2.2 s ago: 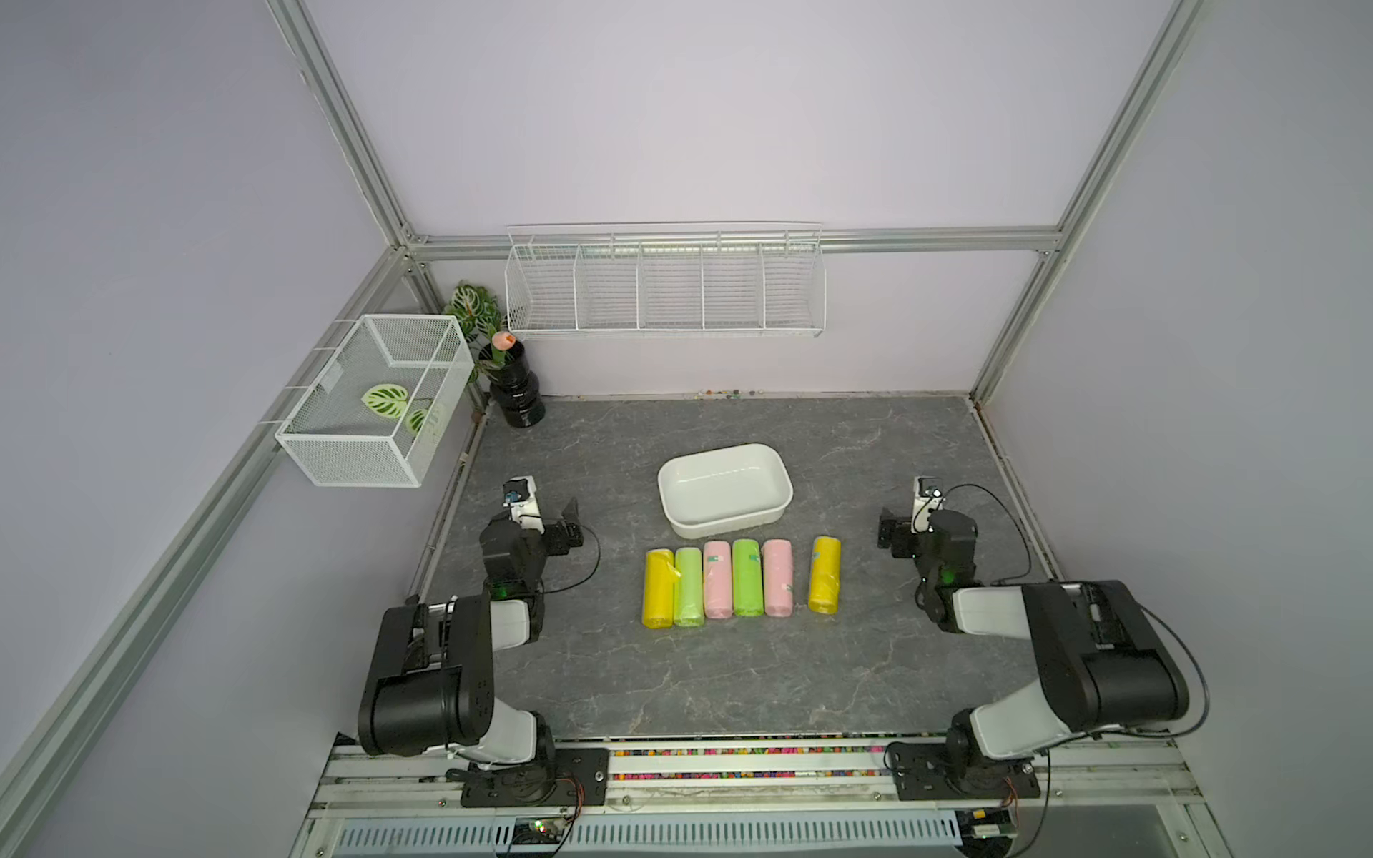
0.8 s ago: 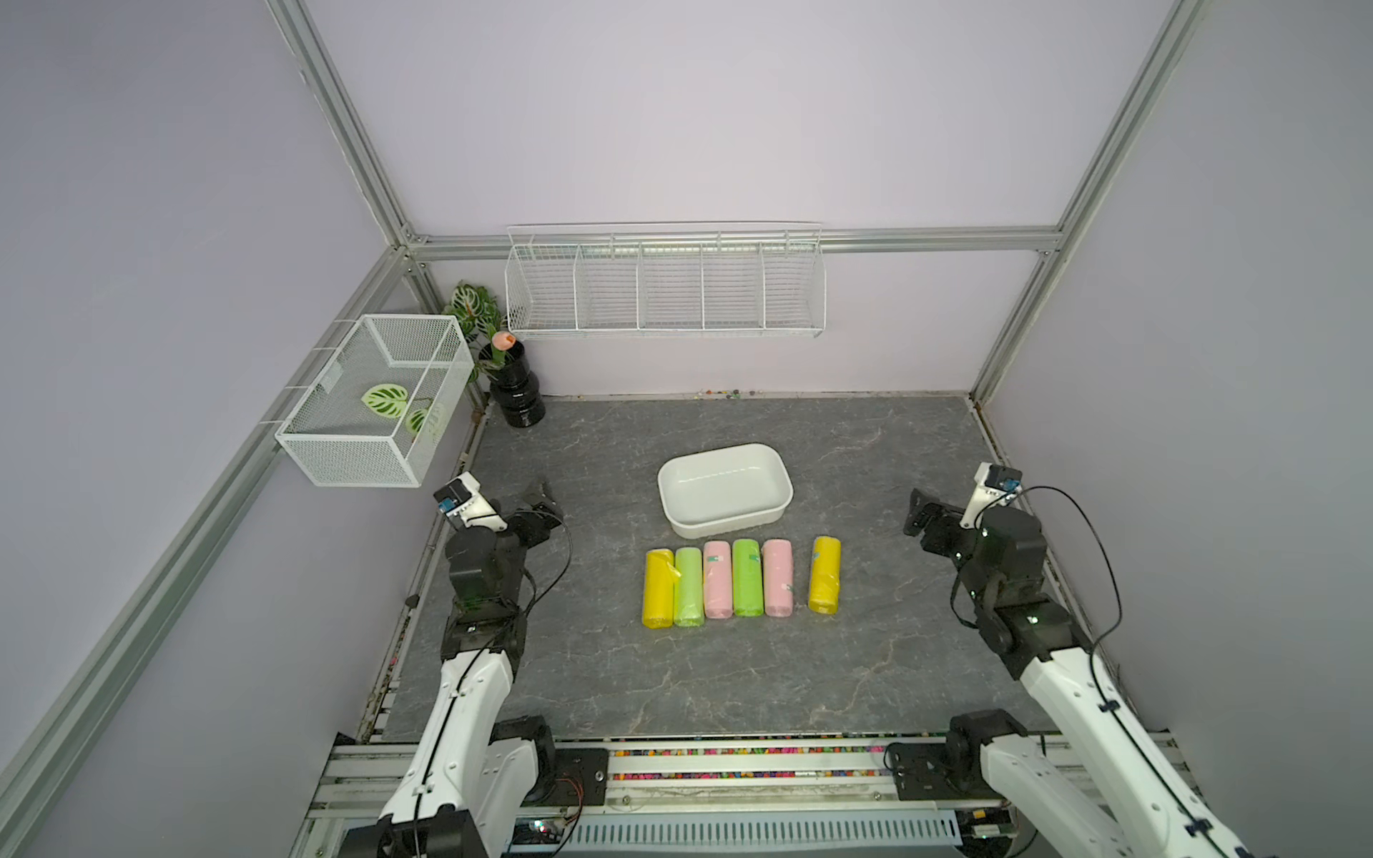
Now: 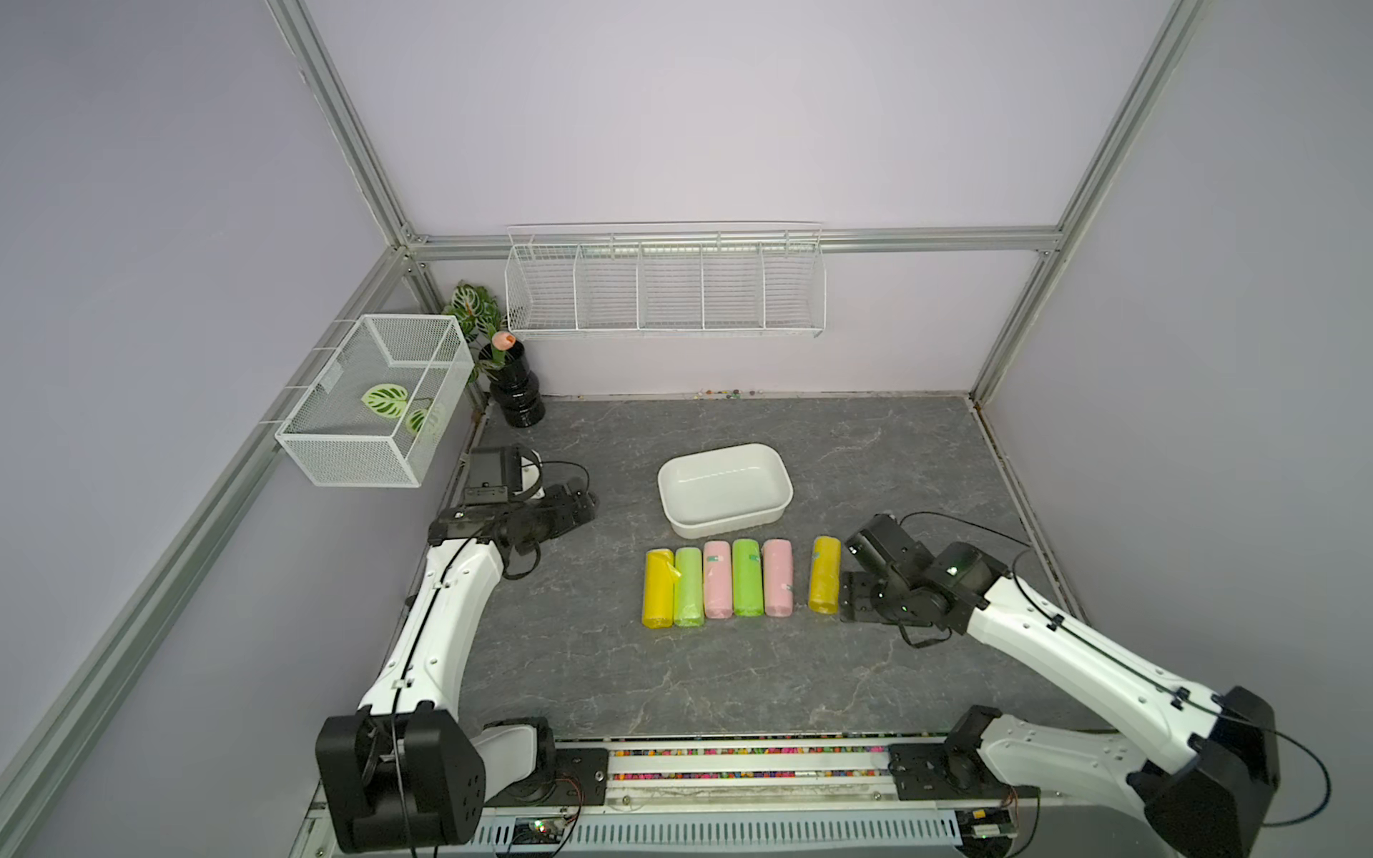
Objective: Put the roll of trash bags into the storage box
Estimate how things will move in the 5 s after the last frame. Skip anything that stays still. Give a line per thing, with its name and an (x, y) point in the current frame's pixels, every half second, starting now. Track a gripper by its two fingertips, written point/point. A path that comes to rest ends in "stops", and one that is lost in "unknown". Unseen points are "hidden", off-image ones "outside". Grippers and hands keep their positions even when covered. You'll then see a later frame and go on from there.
yellow trash bag roll: (824, 575) (824, 575) (824, 575) (824, 559) (825, 533) (827, 516) (831, 514) (830, 513) (818, 512) (784, 499) (775, 494)
robot's left gripper: (551, 526)/(597, 501) (574, 529)/(614, 511) (614, 528)/(651, 511) (611, 517)/(648, 500) (612, 519)/(649, 502) (621, 515)/(653, 496) (654, 503)/(676, 493) (663, 501)/(667, 499) (673, 504)/(678, 503) (664, 506)/(689, 501) (638, 492)/(667, 484)
robot's right gripper: (844, 601)/(894, 604) (809, 578)/(855, 579) (808, 584)/(847, 586) (809, 584)/(837, 586) (818, 579)/(843, 578) (811, 513)/(836, 509) (821, 519)/(845, 515) (819, 526)/(843, 522) (810, 525)/(834, 522) (769, 510)/(792, 508) (754, 503)/(776, 500)

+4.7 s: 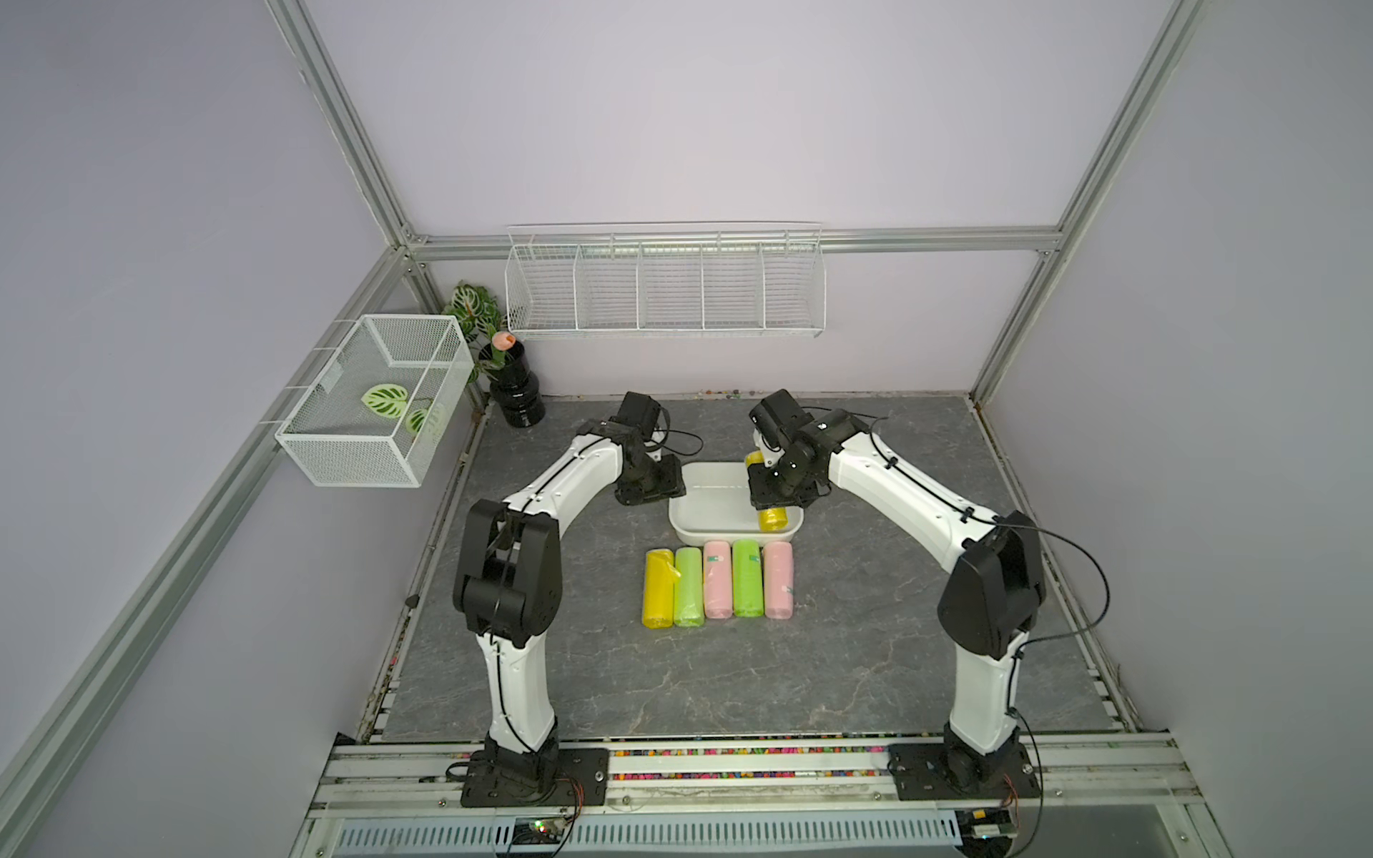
yellow trash bag roll: (659, 588) (659, 588) (659, 588) (659, 588) (659, 588) (659, 588) (659, 588) (659, 588) (655, 589) (649, 581) (653, 538)
robot's left gripper: (659, 498)/(686, 493) (628, 504)/(658, 495) (618, 514)/(648, 503) (620, 514)/(649, 503) (620, 517)/(650, 506) (619, 517)/(650, 506) (611, 562)/(651, 543) (624, 597)/(663, 577) (638, 606)/(670, 593) (635, 598)/(660, 590) (639, 548)/(664, 539)
robot's right gripper: (754, 501)/(776, 499) (766, 504)/(787, 501) (765, 517)/(786, 515) (770, 524)/(790, 521) (769, 524)/(795, 520) (771, 519)/(804, 514) (772, 484)/(813, 479) (767, 522)/(809, 515) (767, 524)/(808, 518) stops

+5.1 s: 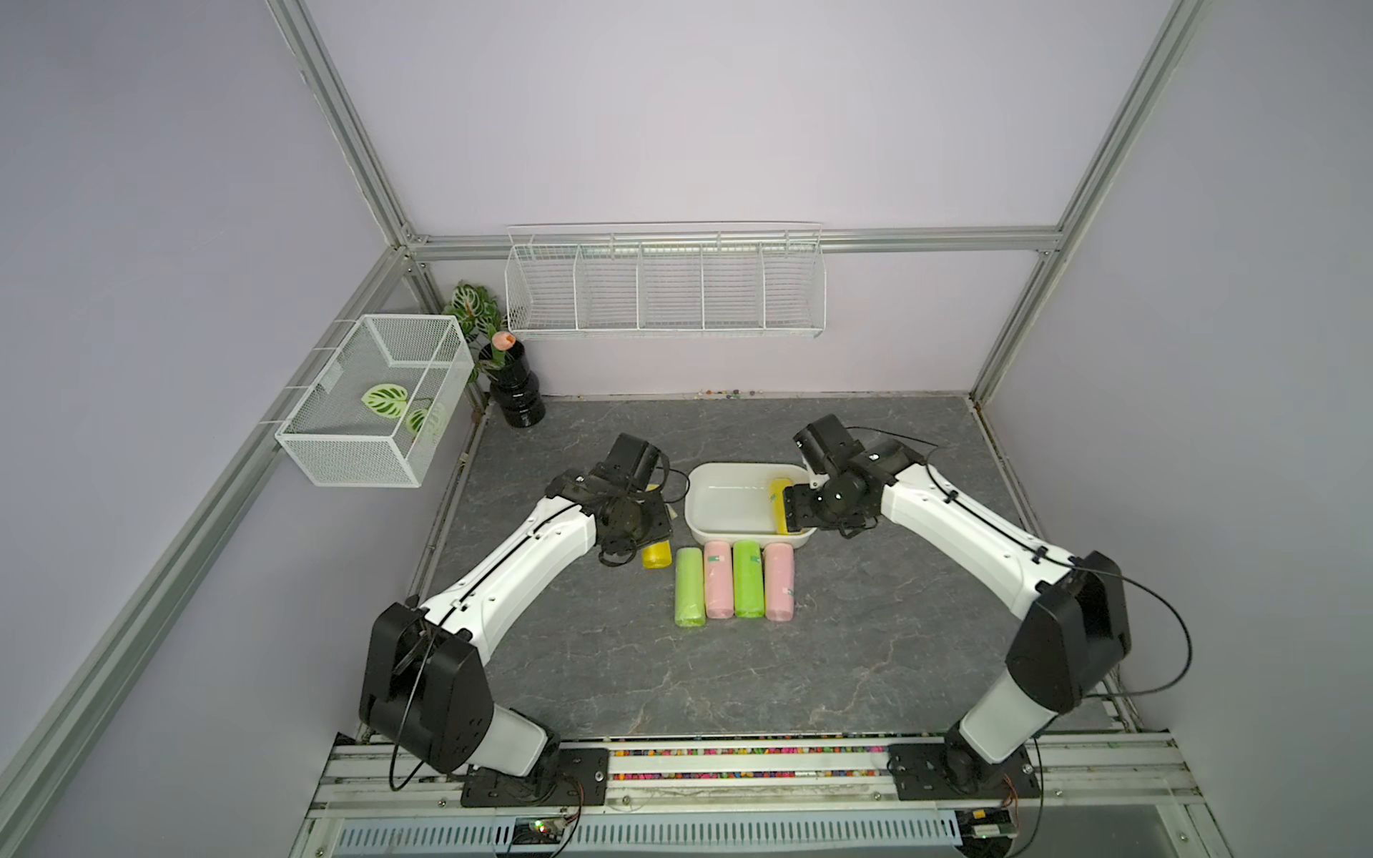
yellow trash bag roll: (654, 528) (727, 471) (758, 474) (762, 484) (762, 489) (753, 500) (764, 500) stops
robot's left gripper: (642, 538)/(667, 529) (719, 477)/(743, 471) (752, 484)/(775, 478) (754, 493)/(776, 487) (755, 496)/(776, 490) (745, 516)/(766, 510) (756, 510)/(777, 504) (765, 512)/(786, 505) (760, 510)/(791, 501) (726, 466)/(759, 454) (607, 512)/(640, 492)
robot's right gripper: (788, 520)/(830, 518) (844, 523)/(887, 529) (850, 531)/(892, 539) (847, 532)/(889, 540) (846, 534)/(887, 542) (845, 536)/(886, 544) (844, 536)/(885, 544) (842, 537)/(882, 545) (840, 538)/(881, 547) (791, 558)/(832, 562) (770, 582)/(808, 586)

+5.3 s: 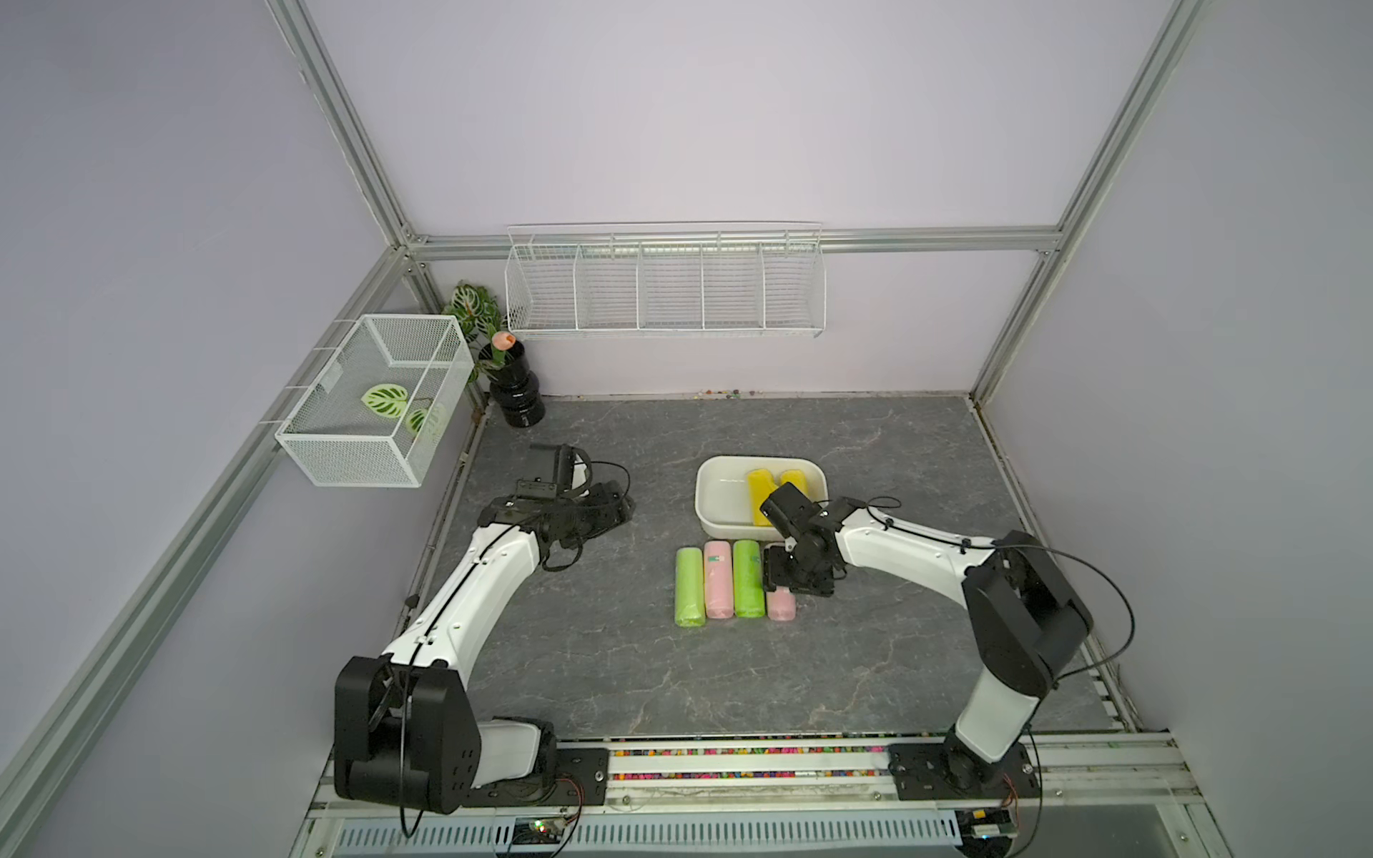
yellow trash bag roll: (764, 498) (759, 498) (755, 498) (757, 498) (759, 498) (759, 498) (763, 500) (778, 505) (789, 506) stops
pink trash bag roll: (779, 581) (781, 581) (789, 579) (763, 540) (735, 498) (731, 489) (733, 497) (748, 507) (758, 508) stops
robot's right gripper: (767, 586)/(804, 590) (768, 586)/(792, 588) (776, 587)/(800, 587) (779, 536)/(804, 533) (724, 493)/(747, 487) (727, 495)/(748, 493) (714, 505)/(735, 504) (742, 525)/(763, 524) (749, 524)/(771, 521) (751, 523)/(775, 519) (754, 520)/(784, 513)

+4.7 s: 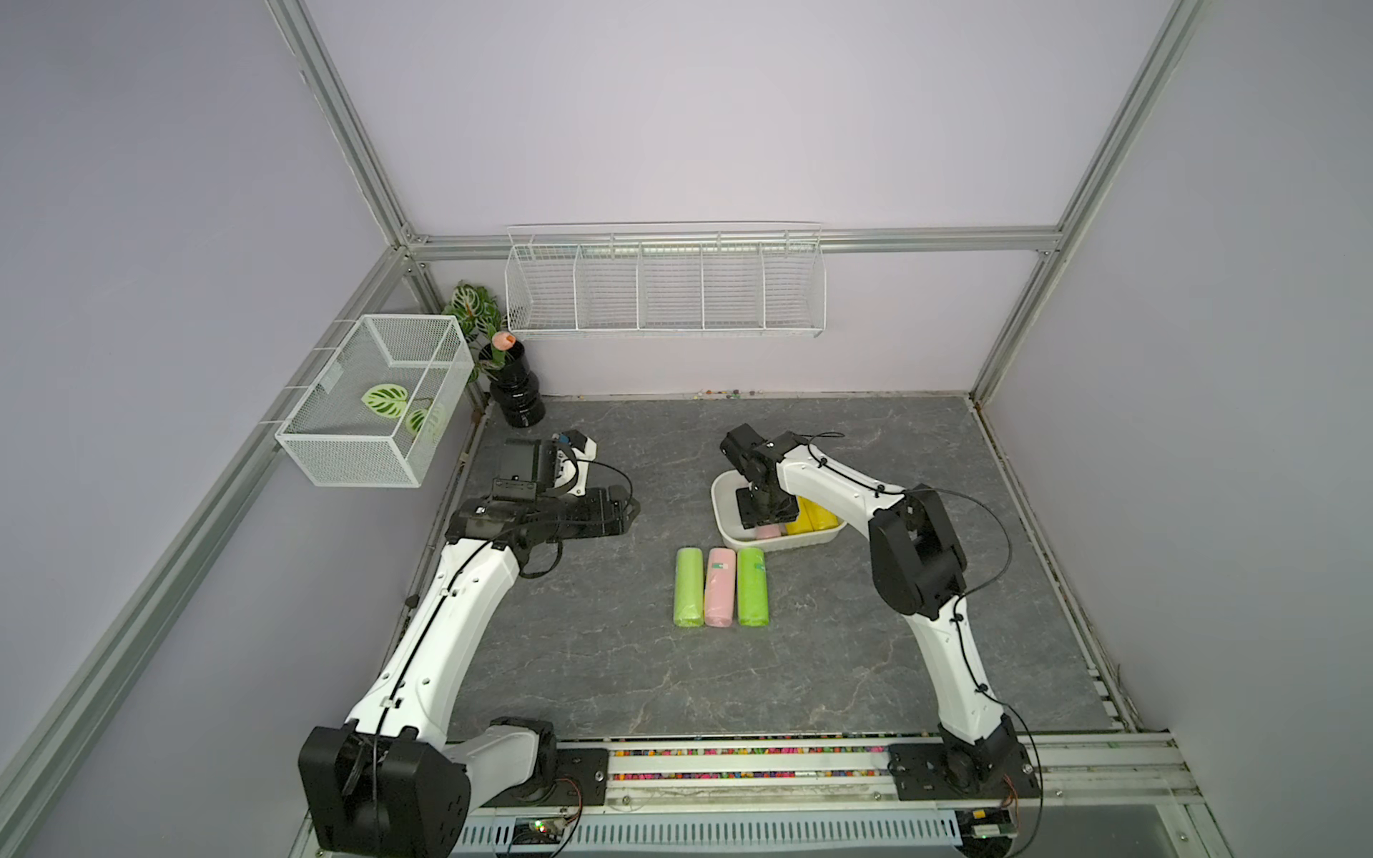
green trash bag roll: (753, 586) (753, 586) (753, 586) (753, 586) (753, 586) (753, 588) (749, 583) (766, 588) (768, 538) (763, 506) (748, 501)
robot's left gripper: (594, 513)/(638, 508) (594, 513)/(638, 508) (594, 513)/(638, 508) (596, 512)/(640, 507) (614, 497)/(654, 492) (613, 484)/(648, 477) stops
robot's right gripper: (753, 522)/(778, 518) (757, 514)/(785, 508) (759, 511)/(790, 505) (749, 585)/(784, 582) (731, 588)/(769, 588) (738, 591)/(769, 592) (734, 590)/(760, 591) (753, 593)/(780, 590) (756, 547)/(781, 541) (752, 507)/(774, 503) (735, 508)/(756, 505)

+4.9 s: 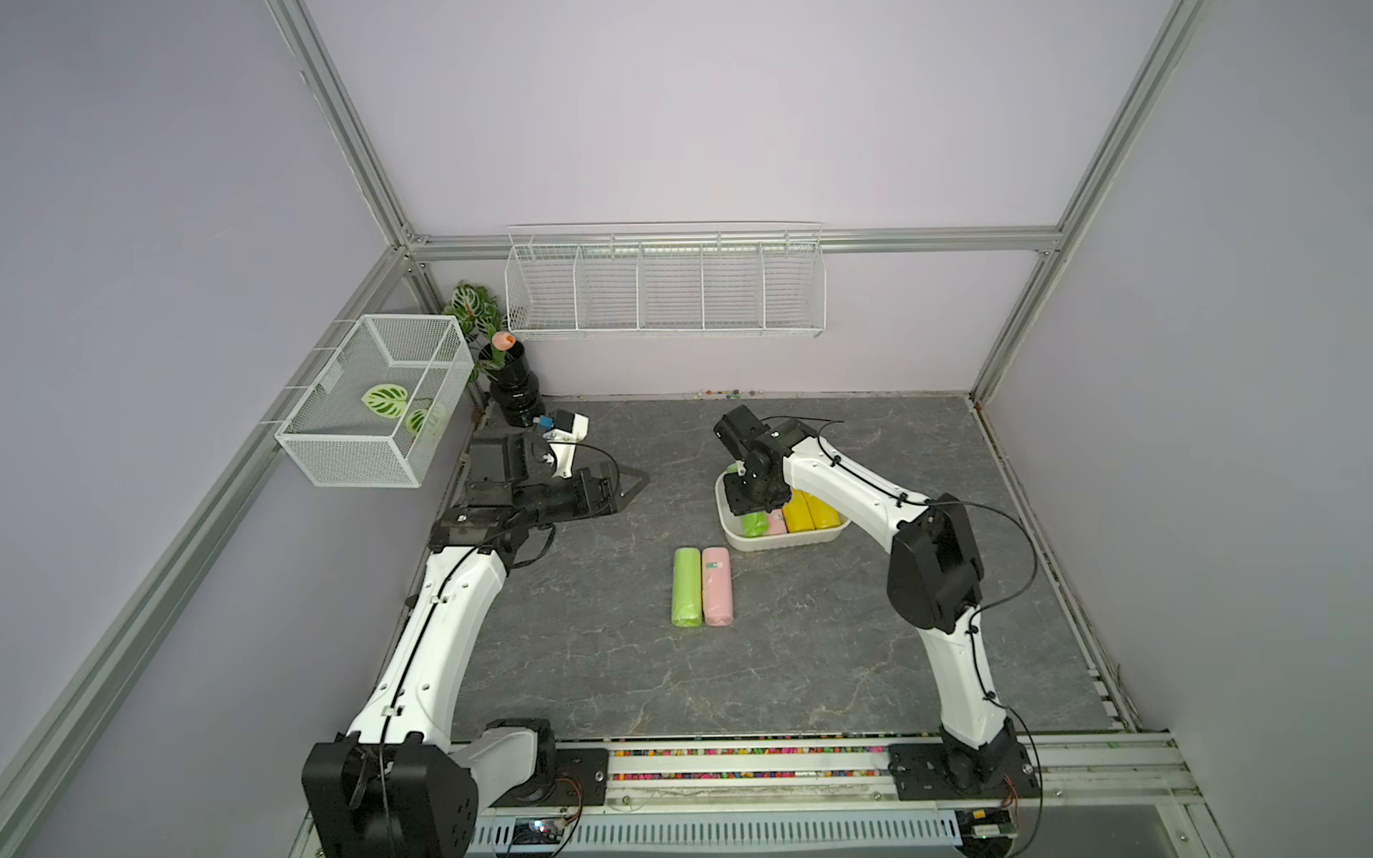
pink trash bag roll: (717, 586) (717, 586) (717, 586) (717, 586) (717, 586) (717, 586) (717, 586) (717, 584) (720, 583) (739, 562) (789, 523)
robot's right gripper: (738, 507)/(759, 503) (734, 517)/(754, 514) (733, 523)/(753, 522) (729, 515)/(761, 512) (735, 508)/(771, 505) (712, 573)/(750, 571) (705, 588)/(741, 586) (703, 589)/(731, 587) (705, 587)/(728, 585) (725, 564)/(748, 560) (785, 527)/(806, 522)

